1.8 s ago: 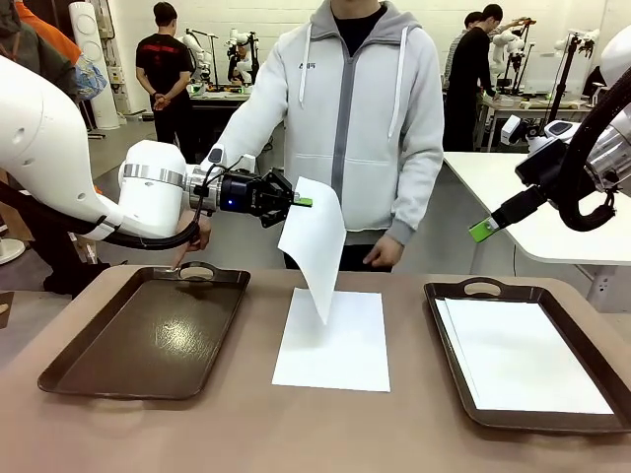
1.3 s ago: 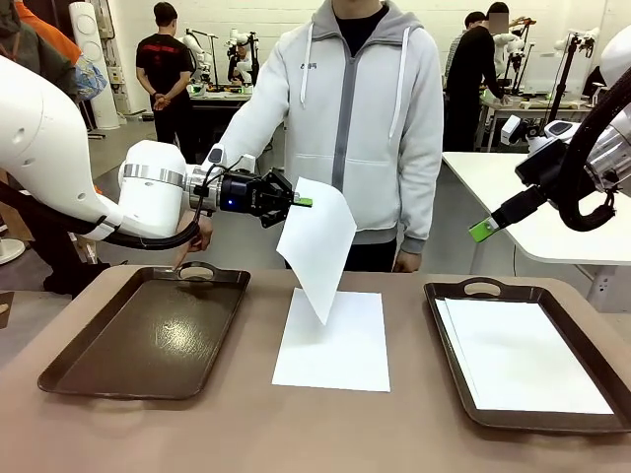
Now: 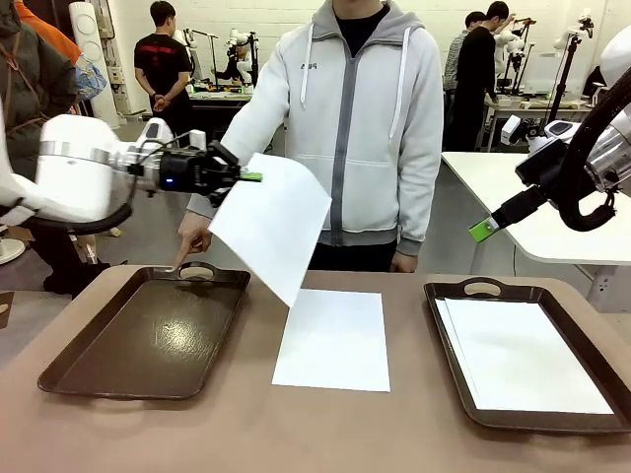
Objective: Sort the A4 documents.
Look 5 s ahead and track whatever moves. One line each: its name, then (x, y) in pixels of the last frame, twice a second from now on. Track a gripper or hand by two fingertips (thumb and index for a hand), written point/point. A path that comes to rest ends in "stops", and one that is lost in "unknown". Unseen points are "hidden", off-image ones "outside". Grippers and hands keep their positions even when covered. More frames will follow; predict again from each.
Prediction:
white A4 sheet: (271, 224) (199, 253) (193, 279) (184, 298) (177, 309) (172, 317) (166, 324) (163, 327) (162, 329) (161, 333) (162, 335)
hand on the left: (204, 248)/(175, 268) (204, 248)/(175, 268) (203, 247)/(174, 267) (202, 247)/(174, 266) (202, 246)/(174, 266) (202, 246)/(174, 266) (202, 246)/(174, 265) (202, 247)/(174, 265) (203, 247)/(174, 266) (203, 249)/(172, 268) (215, 250)/(188, 263)
robot's left gripper: (258, 179)/(258, 179) (198, 207)/(198, 207) (192, 233)/(192, 234) (179, 247)/(179, 248) (171, 267)/(171, 267) (167, 279)/(167, 279) (153, 289)/(153, 290) (149, 301)/(149, 301) (149, 298)/(140, 307) (145, 287)/(122, 309) (141, 286)/(115, 308)

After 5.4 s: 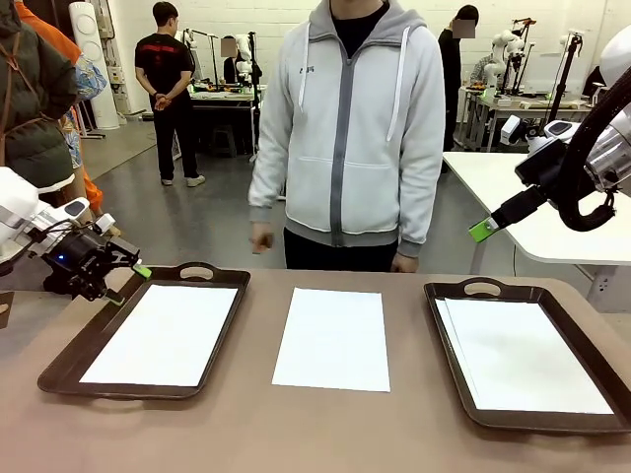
hand on the left: (269, 246)/(258, 253) (277, 246)/(270, 253) (290, 256)/(286, 266) (286, 253)/(281, 262) (285, 255)/(280, 263) (285, 255)/(279, 264) (283, 255)/(277, 264) (283, 255)/(277, 264) (283, 255)/(277, 264) (278, 247)/(272, 256) (275, 245)/(268, 255)
hand on the right: (391, 269)/(398, 274) (386, 269)/(393, 275) (388, 269)/(396, 274) (391, 269)/(398, 274) (390, 269)/(397, 274) (389, 269)/(396, 274) (387, 269)/(395, 274) (388, 269)/(395, 274) (388, 269)/(395, 274) (386, 255)/(392, 261) (386, 249)/(388, 257)
robot's left gripper: (147, 279)/(121, 303) (146, 281)/(121, 304) (146, 281)/(121, 304) (147, 281)/(121, 304) (139, 244)/(113, 253) (62, 195)/(53, 203) (72, 192)/(73, 200) (89, 200)/(90, 203) (94, 206)/(96, 206) stops

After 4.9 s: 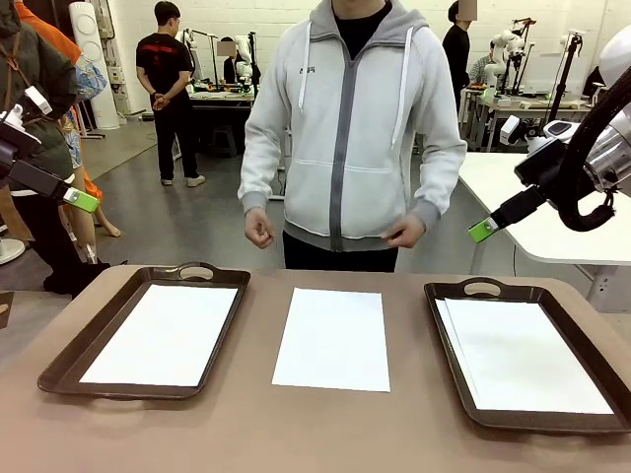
white A4 sheet: (333, 339) (333, 338) (332, 334) (330, 318) (326, 265) (321, 258) (323, 253) (323, 250) (323, 246) (323, 242) (323, 239)
hand on the left: (272, 236)/(264, 245) (282, 270)/(281, 286) (285, 276)/(282, 285) (286, 272)/(281, 277) (282, 242)/(275, 247) (284, 237)/(275, 242) (285, 231)/(276, 237) (287, 229)/(277, 234) (288, 227)/(278, 232) (289, 225)/(279, 229) (277, 229)/(264, 236)
hand on the right: (383, 236)/(387, 243) (394, 287)/(387, 296) (382, 284)/(375, 293) (368, 274)/(364, 282) (348, 243)/(359, 248) (348, 240)/(359, 245) (349, 235)/(360, 241) (351, 232)/(362, 237) (352, 229)/(363, 234) stops

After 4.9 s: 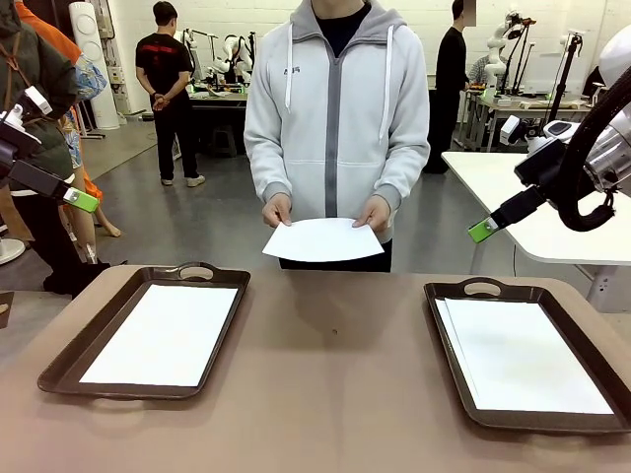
white A4 sheet: (323, 240) (321, 235) (330, 236) (329, 231) (332, 225) (330, 225) stops
hand on the left: (289, 225)/(279, 229) (231, 246)/(206, 263) (190, 257)/(160, 276) (196, 253)/(165, 273) (199, 251)/(170, 271) (203, 251)/(174, 269) stops
hand on the right: (353, 226)/(365, 231) (355, 224)/(367, 229) (356, 226)/(368, 230) (361, 220)/(373, 225) stops
robot's left gripper: (95, 206)/(96, 206) (95, 206)/(96, 206) (95, 206)/(96, 206) (95, 206)/(96, 206) (95, 206)/(96, 206) (98, 210)/(99, 210) (143, 208)/(131, 226) (203, 219)/(190, 253) (244, 204)/(235, 243) (267, 198)/(262, 239) (284, 197)/(280, 239)

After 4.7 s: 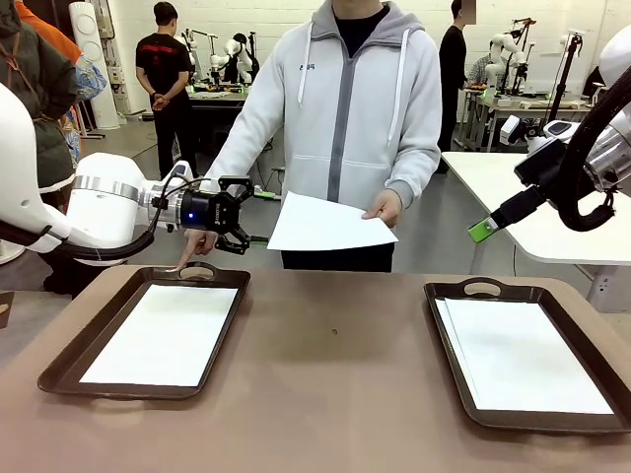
white A4 sheet: (325, 224) (326, 224) (327, 225) (328, 227) (328, 230) (328, 232) (327, 235) (328, 242) (328, 245) (327, 245) (322, 248)
hand on the right: (362, 217)/(375, 223) (363, 217)/(376, 223) (365, 217)/(376, 223) (365, 218)/(377, 224) (365, 219)/(378, 225) (364, 219)/(377, 225) (364, 220)/(377, 226) (363, 218)/(377, 226) (365, 219)/(377, 227) (369, 221)/(377, 229) (374, 229)/(380, 236)
robot's left gripper: (274, 197)/(269, 238) (291, 197)/(287, 239) (296, 194)/(293, 235) (299, 193)/(299, 234) (300, 197)/(300, 235) (308, 222)/(303, 243) (306, 227)/(305, 230) stops

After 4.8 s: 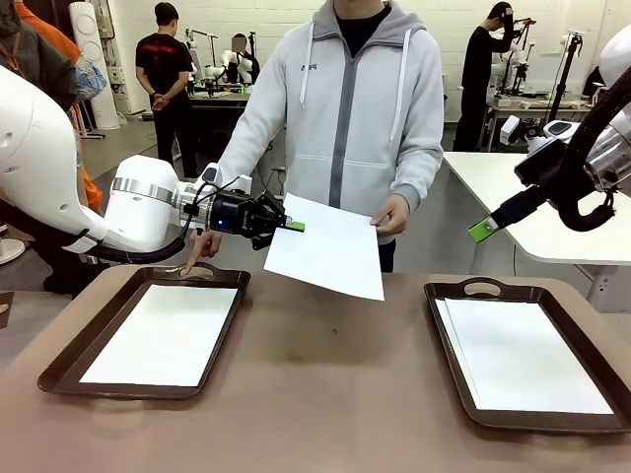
white A4 sheet: (326, 245) (315, 252) (305, 258) (294, 264) (251, 286) (209, 307) (189, 316) (176, 321) (166, 326) (164, 330) (164, 331)
hand on the left: (212, 255)/(183, 275) (212, 257)/(183, 277) (213, 258)/(183, 279) (213, 259)/(183, 281) (214, 253)/(184, 275) (215, 248)/(184, 269) (214, 247)/(183, 266) (212, 247)/(182, 264) stops
hand on the right: (371, 223)/(377, 230) (380, 238)/(386, 245) (388, 254)/(395, 260) (397, 270)/(404, 275) (394, 270)/(401, 275) (390, 269)/(398, 274) stops
robot's left gripper: (303, 227)/(303, 227) (303, 227)/(303, 227) (303, 227)/(303, 227) (288, 233)/(288, 233) (219, 251)/(219, 252) (200, 277)/(200, 277) (165, 298)/(165, 299) (157, 300)/(157, 300) (153, 302)/(142, 306) (147, 301)/(120, 309) (147, 301)/(114, 309)

